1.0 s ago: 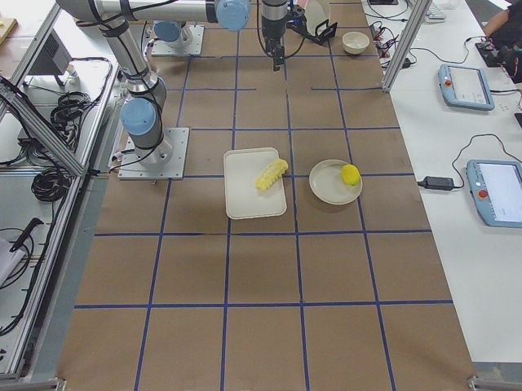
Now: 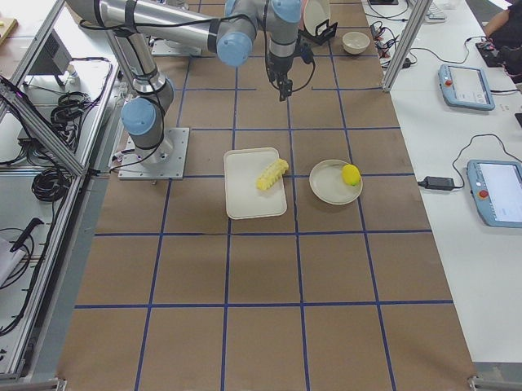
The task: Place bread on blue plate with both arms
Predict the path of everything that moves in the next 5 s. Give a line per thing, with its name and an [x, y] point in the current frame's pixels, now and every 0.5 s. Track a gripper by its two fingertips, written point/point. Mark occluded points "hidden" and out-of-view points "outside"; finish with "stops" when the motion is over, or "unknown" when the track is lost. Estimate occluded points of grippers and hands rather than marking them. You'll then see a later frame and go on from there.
yellow ridged bread: [272, 174] [272, 174] [272, 174] [269, 173] [264, 170] [272, 127] [272, 96] [266, 73] [263, 64] stops
right gripper: [282, 101]/[286, 96] [282, 131]/[282, 125] [282, 161]/[278, 154] [280, 177]/[273, 169] [274, 173]/[268, 166] [282, 131]/[278, 124] [281, 100]/[279, 93] [272, 77]/[273, 69] [268, 68]/[270, 61] stops

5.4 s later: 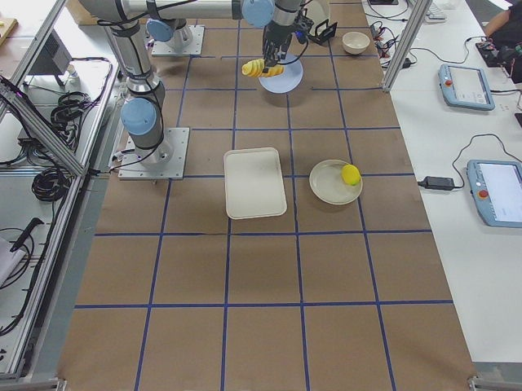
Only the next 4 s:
yellow ridged bread: [263, 68] [263, 68] [268, 70] [274, 72] [280, 75] [283, 78] [286, 81] [288, 85] [290, 90]
blue plate: [281, 74] [276, 85] stops
right gripper: [267, 72]/[270, 65] [267, 72]/[270, 64] [273, 73]/[275, 66] [281, 75]/[280, 68] [288, 77]/[285, 70] [291, 80]/[287, 74] [295, 81]/[291, 75] [299, 80]/[294, 75] [303, 80]/[298, 75]

